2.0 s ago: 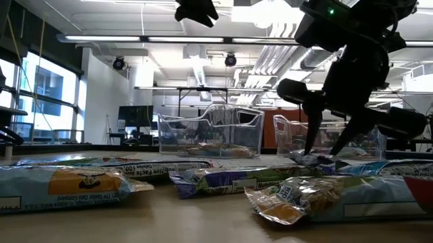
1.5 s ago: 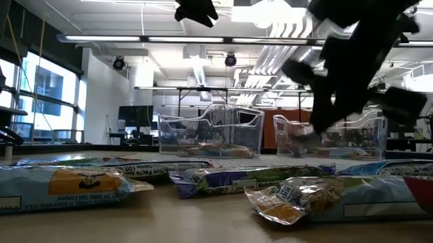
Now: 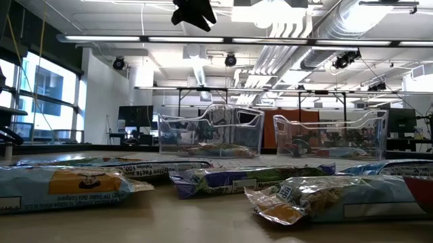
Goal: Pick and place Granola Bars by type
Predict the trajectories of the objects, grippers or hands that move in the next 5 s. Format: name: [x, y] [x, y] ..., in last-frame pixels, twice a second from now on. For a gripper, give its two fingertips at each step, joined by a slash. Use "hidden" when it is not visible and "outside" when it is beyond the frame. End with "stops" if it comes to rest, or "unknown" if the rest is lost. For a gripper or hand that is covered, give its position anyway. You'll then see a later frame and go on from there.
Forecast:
bright blue granola bar: [396, 171] [396, 171] [396, 171] [396, 171] [396, 171] [393, 171] [393, 171] [398, 154] [397, 112] [396, 70] hidden
robot's left gripper: [210, 30]/[215, 23] [210, 30]/[215, 23] [209, 31]/[214, 24] [206, 46]/[211, 40] [213, 51]/[218, 45] stops
robot's right gripper: outside outside outside [333, 4]/[319, 11] [343, 52]/[322, 61] [409, 127]/[361, 138] outside/[381, 165] outside/[400, 163] outside/[419, 193] [396, 91]/[392, 92] outside

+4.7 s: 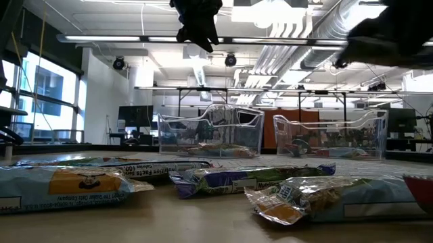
robot's right gripper: [406, 56]/[398, 60] outside outside outside outside [318, 50]/[300, 61] [269, 101]/[251, 108] [260, 87]/[243, 95] [270, 100]/[252, 107] [263, 129]/[250, 132] [297, 123]/[268, 125]

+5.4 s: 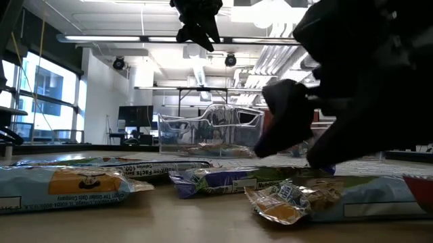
purple and green granola bar: [250, 180] [250, 180] [283, 94] [310, 24] hidden hidden hidden hidden hidden hidden hidden
robot's left gripper: [214, 50]/[219, 43] [214, 50]/[219, 43] [214, 50]/[219, 43] [214, 50]/[219, 43] [214, 50]/[219, 43] [214, 50]/[219, 43] [214, 50]/[219, 43] [228, 41]/[234, 33] [236, 34]/[243, 24] [210, 51]/[222, 39] [129, 116]/[139, 118]
robot's right gripper: [304, 160]/[259, 150] [274, 193]/[250, 183] [274, 180]/[263, 178] [387, 13]/[367, 25] outside outside outside outside outside outside outside

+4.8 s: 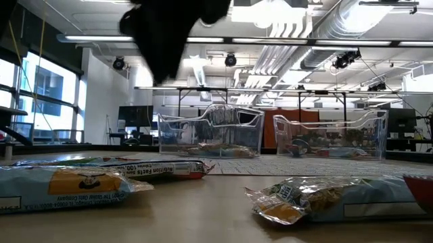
light blue Quaker granola bar: [76, 164] [76, 164] [75, 164] [74, 164] [100, 150] [192, 106] [222, 110] [226, 136] [233, 145] [239, 147] [240, 148]
robot's left gripper: [158, 87]/[169, 83] [116, 127]/[126, 130] [114, 142]/[124, 150] [100, 171]/[106, 185] [133, 171]/[135, 174] [230, 85]/[234, 85] [245, 101]/[248, 101] [233, 139]/[236, 139] [243, 139]/[245, 139] [241, 133]/[249, 131] [229, 44]/[236, 34]

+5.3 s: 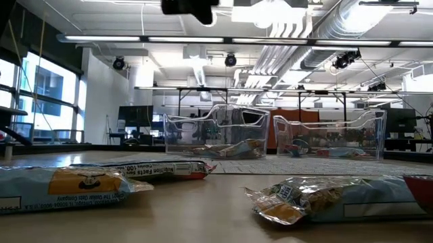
light blue Quaker granola bar: [60, 190] [60, 190] [60, 190] [60, 190] [110, 121] [226, 54] [222, 96] [202, 134] [195, 148] stops
robot's left gripper: [209, 21]/[214, 6] [102, 79]/[86, 61] [54, 122]/[9, 105] outside outside [232, 50]/[236, 49] [218, 100]/[222, 101] [195, 135]/[199, 136] [209, 117]/[217, 114] [267, 22]/[276, 3] [277, 42]/[299, 17]

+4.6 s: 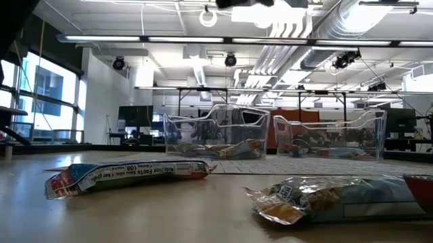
light blue Quaker granola bar: [352, 199] [352, 199] [352, 199] [346, 195] [343, 159] [346, 102] [312, 103] [268, 117] [225, 131] [225, 146] [225, 146]
robot's left gripper: [273, 6]/outside [284, 69]/[308, 51] [336, 101]/[380, 76] [305, 188]/[361, 211] [310, 205]/[346, 220] [337, 118]/[359, 114] [240, 72]/[247, 73] [219, 126]/[225, 127] [219, 125]/[225, 127] [223, 123]/[231, 124] [230, 53]/[239, 50]

